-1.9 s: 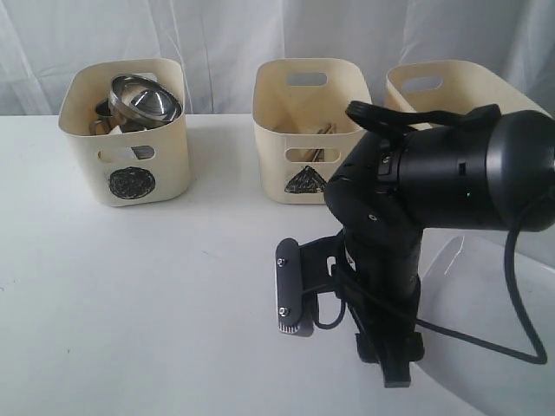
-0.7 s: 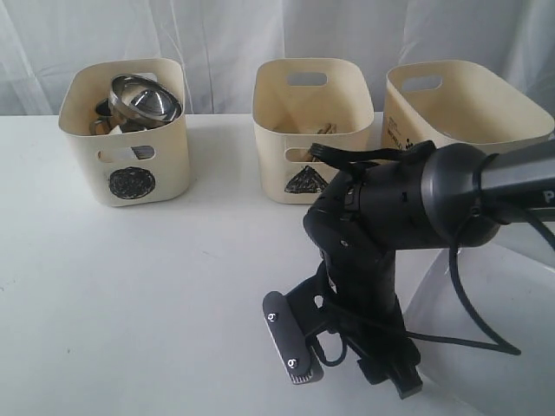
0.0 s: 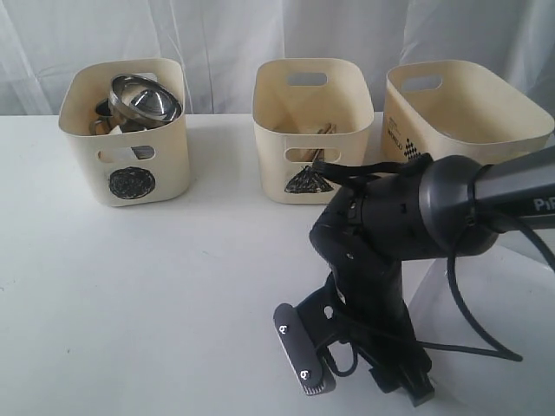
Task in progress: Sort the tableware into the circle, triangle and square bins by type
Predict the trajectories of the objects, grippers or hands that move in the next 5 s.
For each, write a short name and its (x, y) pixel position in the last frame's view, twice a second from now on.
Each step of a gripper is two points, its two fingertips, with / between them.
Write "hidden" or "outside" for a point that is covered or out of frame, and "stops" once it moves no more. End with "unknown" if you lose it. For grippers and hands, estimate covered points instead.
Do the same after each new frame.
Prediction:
metal fork: hidden hidden (388, 315) (388, 314) (388, 314) (388, 314) (388, 314) (388, 314) (387, 312) (368, 310) (360, 310)
robot's right gripper: (397, 383)/(361, 325) (394, 377)/(371, 341) (370, 361)/(358, 341) (285, 328)/(278, 307) (329, 335)/(311, 277) (362, 320)/(341, 264) (380, 333)/(357, 277) (383, 345)/(360, 291) (372, 334)/(362, 308) (317, 321)/(311, 296) (286, 302)/(281, 258)

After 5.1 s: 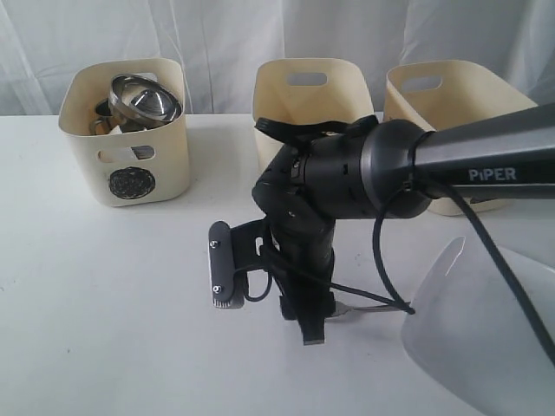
metal fork: (359, 309) (359, 309) (359, 309) (359, 309) (359, 311) (352, 309) (321, 265) (293, 193) (306, 106) (326, 75) (325, 62)
robot's right gripper: (304, 313)/(297, 261) (347, 304)/(344, 252) (350, 313)/(351, 266) (346, 328)/(347, 278) (343, 343)/(337, 293) (331, 331)/(328, 307) (284, 267)/(288, 245) (259, 177)/(276, 160) (287, 74)/(310, 62) (318, 34)/(341, 25) (304, 41)/(325, 34)

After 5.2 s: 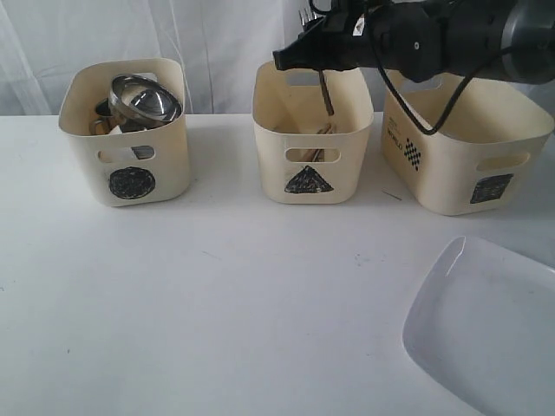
robot's right gripper: (302, 45)/(325, 38) (321, 25)/(357, 13) (487, 155)/(533, 143) outside outside/(545, 394) outside/(464, 367) (418, 414)/(447, 354) (420, 410)/(448, 351) (419, 397)/(448, 340) (426, 407)/(453, 350) (429, 394)/(454, 344)

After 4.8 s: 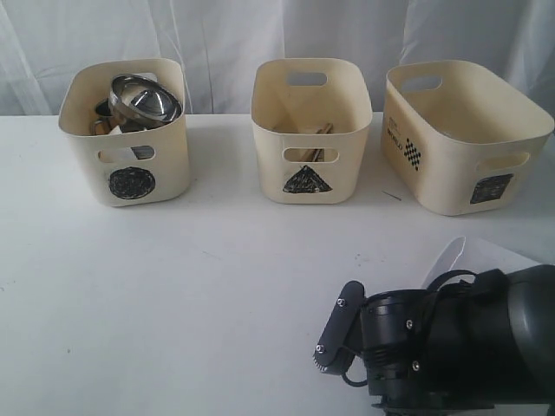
white square plate: (503, 331) (503, 331) (504, 330) (505, 326) (499, 314) (501, 298) (503, 282) (501, 228) (499, 164) (497, 95) (522, 43)
robot's right gripper: (423, 404)/(449, 347) (430, 390)/(455, 341) (438, 394)/(461, 344) (440, 381)/(447, 366) (443, 350)/(445, 345) (448, 285)/(451, 283) (432, 284)/(436, 282) (406, 229)/(410, 226) (423, 139)/(428, 136) (446, 78)/(451, 74) (487, 15)/(492, 11)

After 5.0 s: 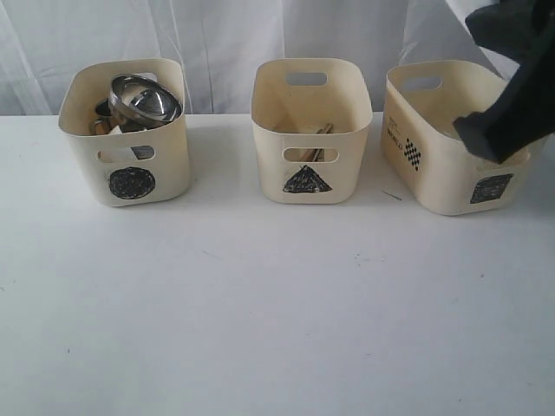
white square plate: (522, 43) (497, 49) (486, 36) (468, 46) (450, 55) (439, 69) (430, 83) (427, 88) stops
robot's right gripper: (487, 15)/(492, 11) (439, 16)/(444, 12) outside (403, 11)/(406, 9) (392, 27)/(395, 25) (391, 53)/(394, 51) (380, 32)/(403, 17) outside outside outside outside

